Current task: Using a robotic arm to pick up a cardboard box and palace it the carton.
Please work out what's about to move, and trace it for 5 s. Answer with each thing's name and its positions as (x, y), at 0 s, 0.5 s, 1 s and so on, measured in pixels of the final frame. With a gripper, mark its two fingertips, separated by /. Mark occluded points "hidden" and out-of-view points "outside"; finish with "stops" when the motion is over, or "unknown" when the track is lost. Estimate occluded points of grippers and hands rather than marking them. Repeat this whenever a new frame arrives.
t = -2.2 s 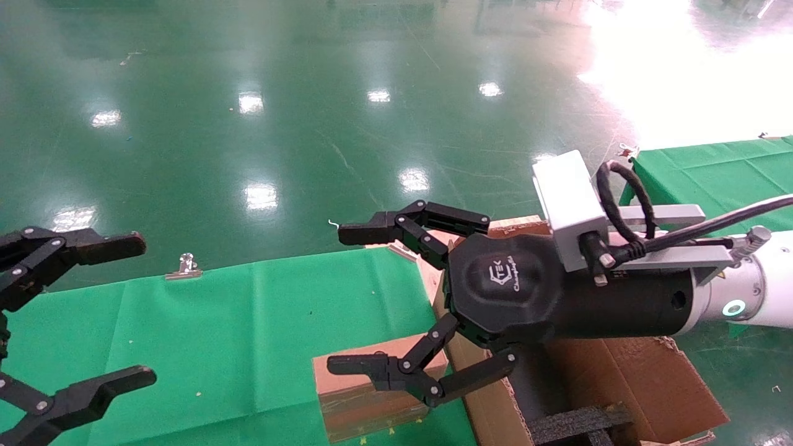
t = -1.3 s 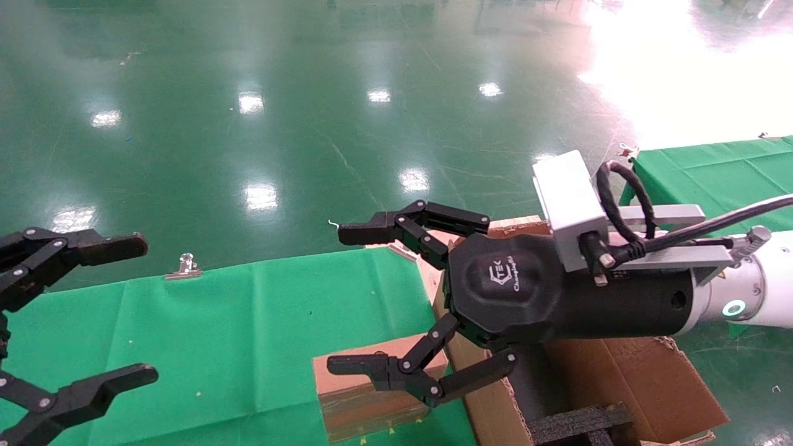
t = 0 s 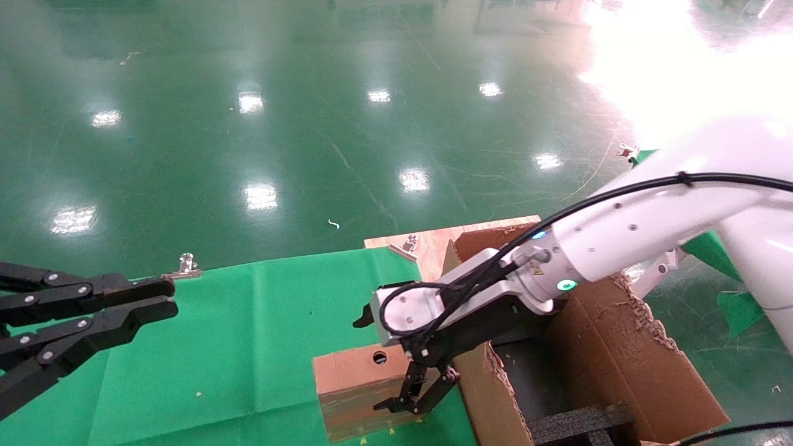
small brown cardboard box: (380, 387) (380, 387) (380, 387) (380, 388) (380, 391) (389, 324) (402, 231) (457, 196) (539, 191) (603, 236) (610, 252)
robot's left gripper: (86, 327)/(83, 304) (86, 318)/(85, 312) (86, 324)/(84, 307) (80, 349)/(74, 288) (66, 376)/(56, 272) (58, 387)/(48, 267) stops
robot's right gripper: (379, 403)/(361, 339) (393, 400)/(369, 344) (398, 400)/(372, 347) (392, 396)/(372, 355) (384, 386)/(374, 364) (391, 316)/(383, 298) (405, 223)/(398, 204) (438, 190)/(431, 171) (544, 192)/(539, 173) (614, 234)/(610, 216) (620, 246)/(616, 228)

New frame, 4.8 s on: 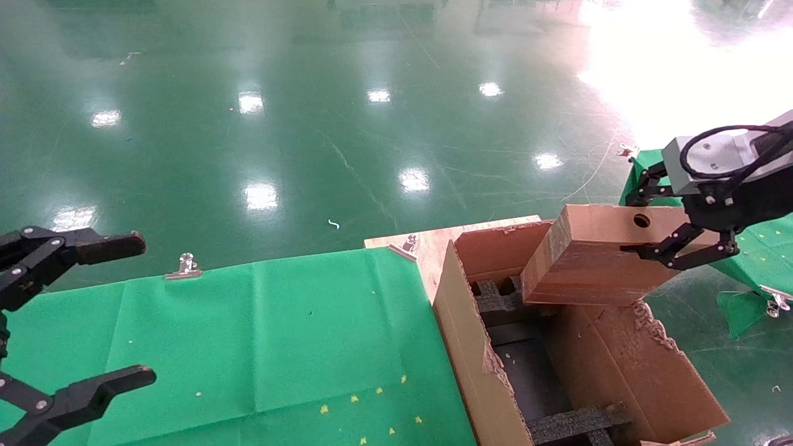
small brown cardboard box: (610, 253) (610, 250) (623, 276) (646, 308) (644, 311) (639, 315) (626, 317) (618, 325) (612, 333) (603, 342) (596, 347)
robot's right gripper: (620, 245)/(616, 227) (615, 251)/(612, 235) (620, 267)/(625, 255) (632, 290)/(643, 283) (634, 294)/(645, 288) (631, 293)/(643, 289) (621, 297)/(633, 294) (616, 308)/(627, 305) (611, 316)/(621, 313) (603, 325)/(613, 322) (595, 336)/(604, 333)

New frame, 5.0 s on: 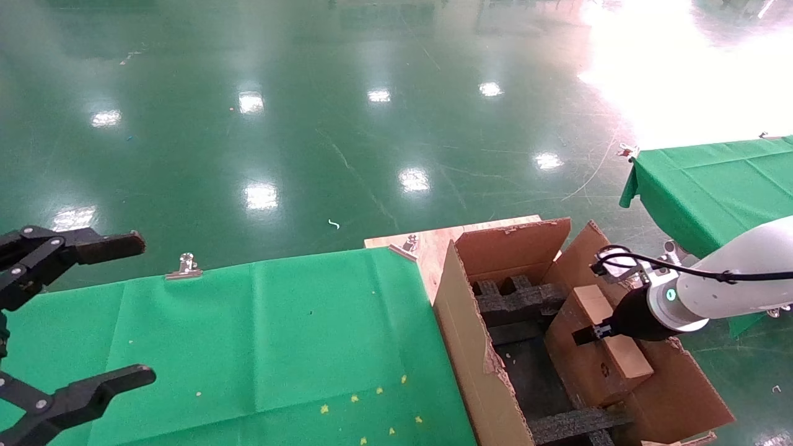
small brown cardboard box: (596, 347) (591, 352) (589, 357) (589, 357) (574, 359) (566, 361) stops
robot's right gripper: (595, 336)/(604, 333) (590, 348)/(599, 345) (585, 353)/(593, 350) (583, 355)/(596, 350) (579, 342)/(604, 334) (542, 281)/(578, 271) (469, 227)/(507, 216) (443, 231)/(480, 218) (382, 265)/(414, 240) (332, 298)/(357, 255) (312, 327)/(328, 259)

